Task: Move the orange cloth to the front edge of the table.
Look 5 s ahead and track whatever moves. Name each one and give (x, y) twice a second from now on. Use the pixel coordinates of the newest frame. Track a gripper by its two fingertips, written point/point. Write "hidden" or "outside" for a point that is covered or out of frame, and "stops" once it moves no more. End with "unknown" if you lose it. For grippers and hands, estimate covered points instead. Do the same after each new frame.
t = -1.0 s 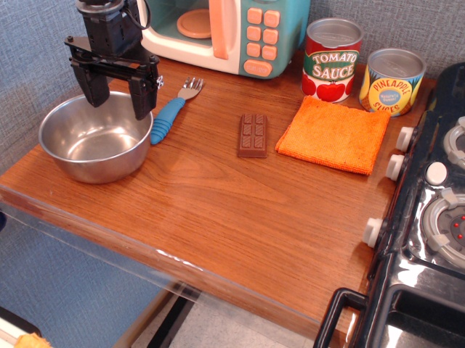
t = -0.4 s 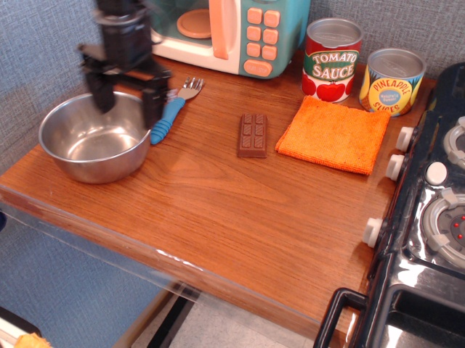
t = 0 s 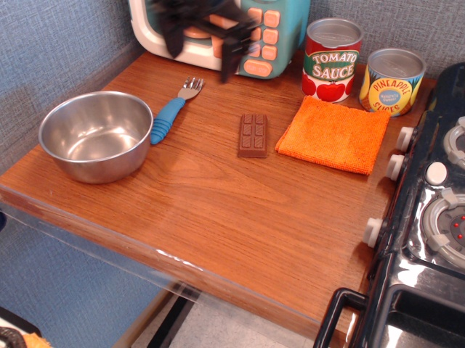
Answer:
orange cloth: (335, 135) (335, 135) (335, 135) (335, 135) (332, 140) (324, 152) (316, 164) (294, 192) (272, 220) (264, 231) (261, 236)
black robot gripper: (174, 57)/(225, 81) (258, 98)/(307, 116) (284, 116)/(332, 132) (296, 129)/(343, 144) (300, 141)/(346, 156) (291, 152)/(337, 170) (283, 164)/(328, 183) (260, 189)/(305, 214) (238, 215)/(282, 244) (229, 224)/(273, 254) (225, 217)/(271, 248)

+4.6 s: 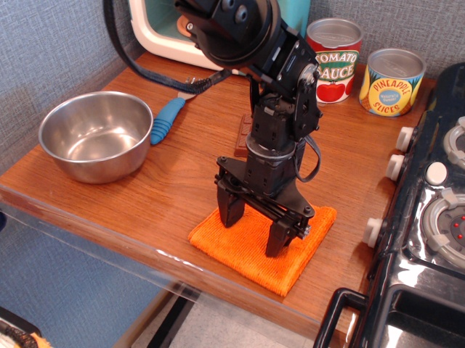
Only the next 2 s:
orange cloth: (262, 233) (260, 237) (258, 241) stops
black robot gripper: (227, 225)/(272, 256) (225, 215)/(271, 246) (223, 204)/(269, 236) (222, 200)/(269, 232) (222, 200)/(269, 232)

